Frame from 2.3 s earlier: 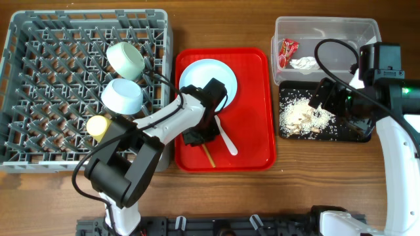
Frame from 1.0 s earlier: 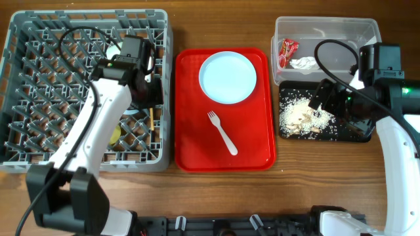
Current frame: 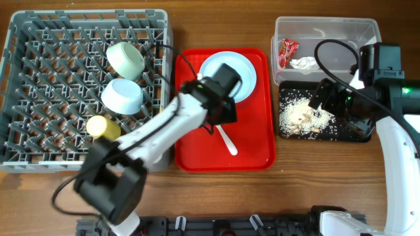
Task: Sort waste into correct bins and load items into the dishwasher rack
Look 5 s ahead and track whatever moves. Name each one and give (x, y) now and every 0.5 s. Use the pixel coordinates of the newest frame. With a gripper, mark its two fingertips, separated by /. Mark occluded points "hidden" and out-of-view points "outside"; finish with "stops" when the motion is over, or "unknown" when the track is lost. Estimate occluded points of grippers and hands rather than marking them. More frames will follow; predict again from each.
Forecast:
white plastic fork: (222, 133) (219, 135) (216, 137) (202, 126) (155, 100) (158, 82) (161, 64) stops
light blue plate: (227, 77) (227, 77) (227, 77) (227, 77) (227, 77) (227, 77) (227, 77) (220, 82) (213, 86) (202, 84) (181, 74)
robot's left gripper: (205, 119)/(230, 116) (206, 121)/(222, 119) (210, 121)/(215, 120) (201, 109)/(206, 108) (147, 76)/(151, 75) (137, 77)/(157, 75) (154, 77)/(175, 77) (229, 76)/(251, 90) (230, 103)/(237, 109) (235, 101)/(235, 101) (181, 45)/(182, 45)

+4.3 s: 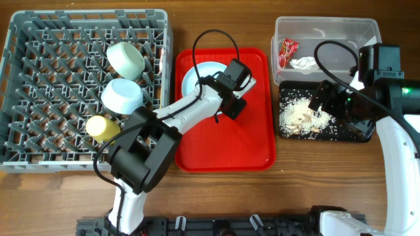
light blue plate: (210, 88) (189, 78) (168, 68) (159, 72) (158, 77) stops
robot's left gripper: (234, 106)/(234, 106) (211, 57)/(211, 57) (165, 47)/(165, 47) (158, 65)/(172, 50) (134, 70)/(158, 56) (104, 123)/(137, 107) (105, 139)/(138, 128) (105, 143)/(138, 132) stops
robot's right gripper: (312, 103)/(346, 121) (312, 103)/(346, 121) (312, 104)/(346, 121) (312, 104)/(346, 122) (291, 85)/(323, 92) (268, 98)/(301, 102) (295, 126)/(331, 126) (295, 129)/(331, 130) (309, 120)/(350, 114) (298, 120)/(333, 117) (297, 121)/(332, 118)

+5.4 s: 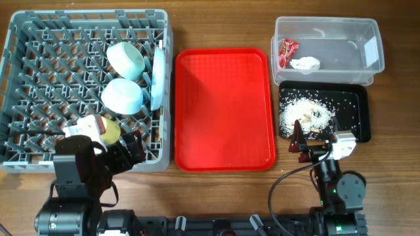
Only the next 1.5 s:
robot's left gripper: (105, 144)/(139, 133) (105, 144)/(139, 133) (105, 144)/(139, 133) (104, 123)/(138, 121)

